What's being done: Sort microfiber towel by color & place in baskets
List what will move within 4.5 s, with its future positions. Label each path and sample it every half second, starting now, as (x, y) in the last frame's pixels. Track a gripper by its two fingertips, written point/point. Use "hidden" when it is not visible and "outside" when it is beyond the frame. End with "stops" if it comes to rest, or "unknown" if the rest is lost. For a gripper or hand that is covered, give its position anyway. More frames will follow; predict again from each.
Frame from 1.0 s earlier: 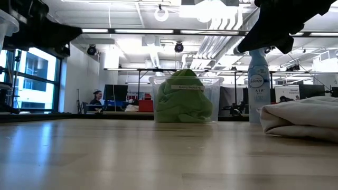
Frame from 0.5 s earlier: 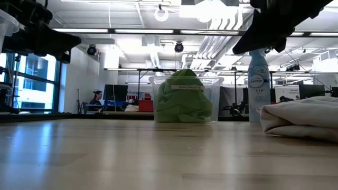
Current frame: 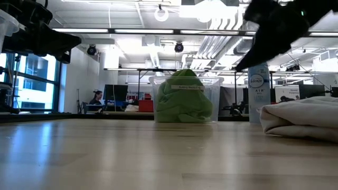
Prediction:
robot's right gripper: (235, 68)/(235, 68) (245, 60)/(245, 60) (255, 51)/(255, 51) (264, 46)/(264, 46) (268, 45)/(268, 45) stops

